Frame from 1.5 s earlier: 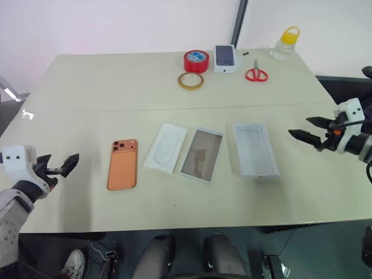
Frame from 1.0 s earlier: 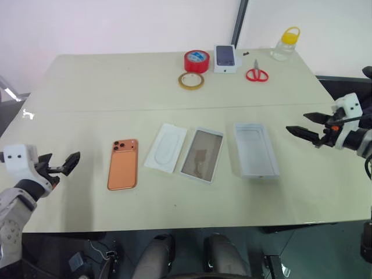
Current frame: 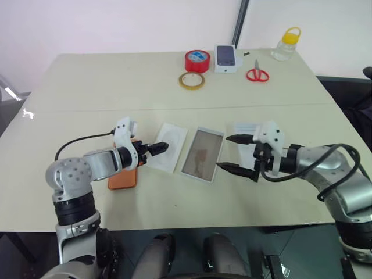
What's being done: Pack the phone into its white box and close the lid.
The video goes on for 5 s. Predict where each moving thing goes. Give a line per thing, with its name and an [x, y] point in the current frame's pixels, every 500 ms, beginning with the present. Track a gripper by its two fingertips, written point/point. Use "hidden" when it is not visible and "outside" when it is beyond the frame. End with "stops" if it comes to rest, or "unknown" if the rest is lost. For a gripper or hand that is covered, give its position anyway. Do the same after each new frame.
white paper insert tray: [166, 148] [161, 142] [156, 137] [152, 131] [150, 123] [159, 129] [169, 140] [176, 147] [174, 147] stops
white box base with brown interior: [202, 155] [203, 155] [203, 155] [203, 155] [181, 151] [175, 151] stops
left gripper: [169, 145]/[158, 148] [160, 142]/[152, 146] [151, 139]/[146, 144] [142, 136]/[141, 142] [140, 128]/[139, 135] [150, 134]/[148, 141] [160, 145]/[159, 153] [166, 151]/[166, 159] [178, 146]/[170, 153] [162, 133]/[151, 137] [134, 166]/[116, 154]
right gripper: [216, 164]/[226, 138] [207, 172]/[215, 150] [198, 180]/[204, 161] [191, 181]/[194, 173] [175, 177]/[176, 169] [175, 178]/[177, 156] [193, 166]/[197, 143] [194, 164]/[198, 141] [193, 162]/[198, 141] [194, 135]/[195, 133] [170, 138]/[171, 135]

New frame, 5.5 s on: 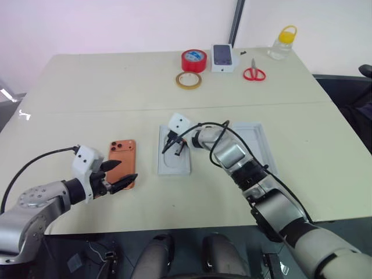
orange phone: [123, 164] [122, 165] [121, 165] [124, 165] [126, 164] [127, 163] [129, 165] [131, 167] [130, 160] [155, 130] [165, 140]
left gripper: [138, 174]/[121, 162] [134, 169]/[121, 162] [128, 164]/[119, 165] [130, 163]/[122, 167] [134, 164]/[127, 168] [134, 164]/[128, 169] [134, 166]/[128, 170] [133, 170]/[128, 175] [129, 164]/[125, 169] [153, 136]/[149, 141] [165, 141]/[160, 146]
right gripper: [167, 141]/[168, 138] [154, 153]/[155, 150] [139, 167]/[140, 163] [133, 173]/[135, 169] [134, 173]/[136, 169] [135, 172]/[136, 168] [140, 162]/[141, 159] [147, 159]/[148, 156] [148, 157]/[149, 153] [192, 138]/[194, 136] [201, 138]/[202, 136]

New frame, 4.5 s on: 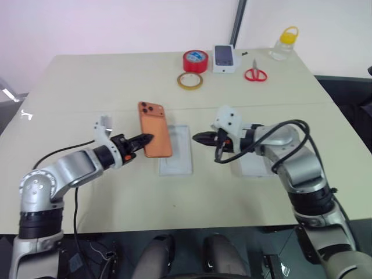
orange phone: [155, 130] [165, 140] [175, 149] [175, 150] [175, 150] [176, 150] [188, 150] [214, 155] [221, 161] stops
white box base with brown interior: [175, 151] [175, 151] [175, 151] [175, 151] [175, 151] [176, 151] [188, 151] [214, 156] [221, 161] stops
white box lid with phone picture: [256, 151] [256, 151] [256, 151] [256, 151] [256, 151] [256, 151] [257, 151] [260, 152] [263, 153] [263, 152] [261, 141]
left gripper: [153, 136]/[149, 141] [165, 141]/[160, 146] [176, 146]/[170, 151] [173, 146]/[167, 149] [156, 140]/[152, 143] [151, 151]/[148, 153] [172, 155]/[169, 157] [198, 158]/[195, 160] [204, 165]/[202, 166] [183, 164]/[180, 166] [175, 158]/[171, 160]
right gripper: [192, 138]/[194, 136] [201, 138]/[202, 136] [209, 138]/[210, 136] [209, 141]/[210, 138] [206, 142]/[207, 139] [200, 147]/[202, 145] [201, 153]/[203, 151] [227, 158]/[228, 155] [234, 161]/[236, 159] [244, 153]/[252, 143] [242, 144]/[252, 138]

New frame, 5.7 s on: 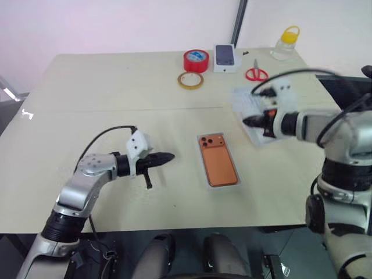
white box lid with phone picture: [257, 116] [186, 137] [186, 152] [201, 156] [212, 158] [215, 158] [218, 159] [220, 158] stops
left gripper: [175, 155]/[171, 158] [159, 141]/[156, 143] [178, 145]/[174, 147] [190, 146]/[187, 149] [190, 147]/[187, 149] [196, 158]/[192, 160] [201, 168]/[197, 169] [203, 166]/[199, 168] [203, 165]/[201, 167] [206, 161]/[203, 163] [208, 157]/[205, 159]
right gripper: [242, 121]/[249, 119] [180, 135]/[185, 139] [183, 140]/[189, 144] [216, 138]/[222, 145] [239, 143]/[243, 142] [236, 149]/[239, 148] [235, 155]/[236, 152] [237, 156]/[238, 153] [238, 158]/[239, 156] [236, 165]/[238, 162] [234, 171]/[236, 169]

